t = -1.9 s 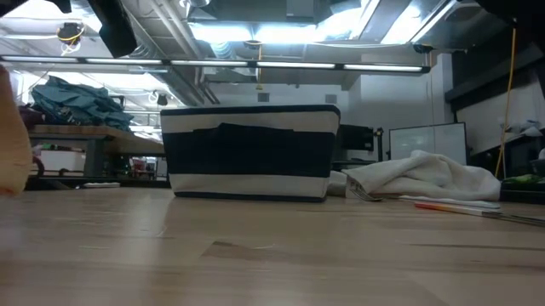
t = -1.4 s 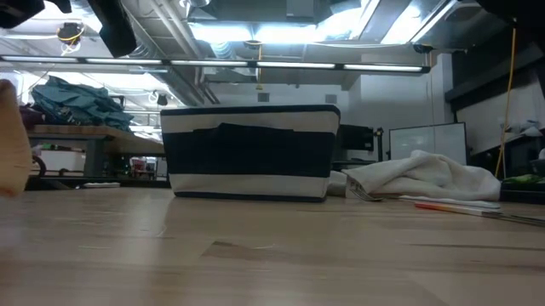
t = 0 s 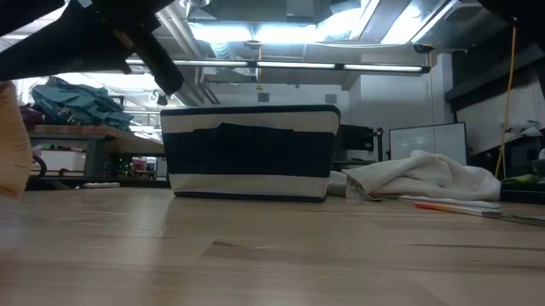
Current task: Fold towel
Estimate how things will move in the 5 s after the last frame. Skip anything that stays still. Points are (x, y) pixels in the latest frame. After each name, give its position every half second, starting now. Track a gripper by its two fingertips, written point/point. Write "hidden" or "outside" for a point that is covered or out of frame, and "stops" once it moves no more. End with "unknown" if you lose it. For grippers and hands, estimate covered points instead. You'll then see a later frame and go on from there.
yellow towel: (4, 141) (8, 147) (43, 125) (65, 104) (87, 105) (89, 102) (89, 101) (89, 97) stops
right gripper: (0, 72)/(0, 25) (0, 60)/(0, 8) outside outside (0, 36)/(0, 21) outside outside outside outside outside outside

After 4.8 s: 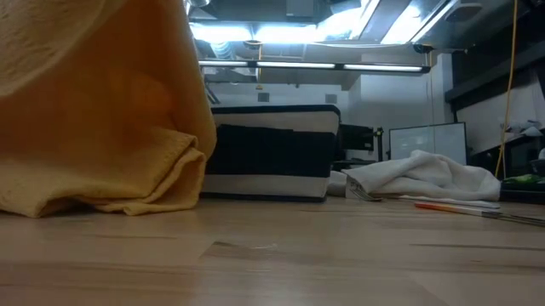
yellow towel: (89, 94) (89, 94) (90, 94) (91, 95) (92, 95) (93, 95) (98, 94) (113, 99) (128, 104) stops

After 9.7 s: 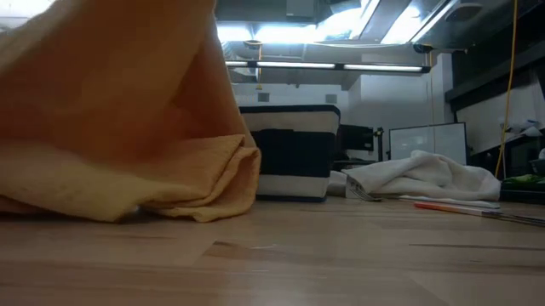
yellow towel: (116, 100) (122, 100) (124, 101) (121, 102) (119, 102) (119, 102) (119, 102) (128, 104) (139, 106) (231, 73) (175, 63)

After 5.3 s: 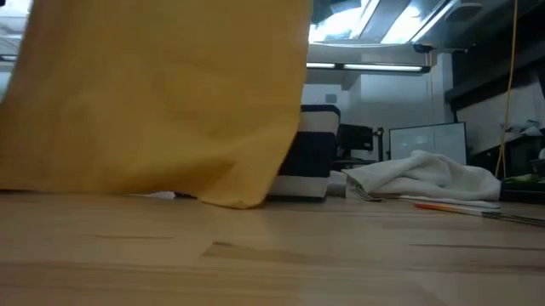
yellow towel: (155, 55) (185, 55) (183, 52) (179, 44) (206, 51) (243, 55) (252, 64) (266, 93) (272, 127) (272, 149) (285, 153)

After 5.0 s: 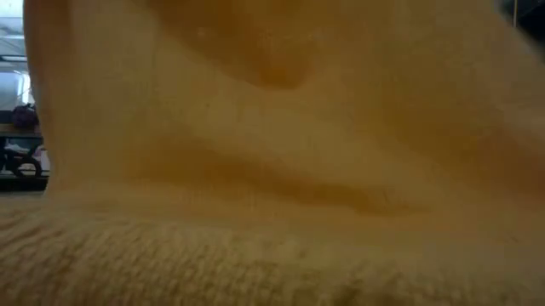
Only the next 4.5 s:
yellow towel: (285, 153) (260, 157) (241, 160) (225, 163) (221, 166) (231, 166) (225, 166) (225, 169) (240, 170) (257, 170)

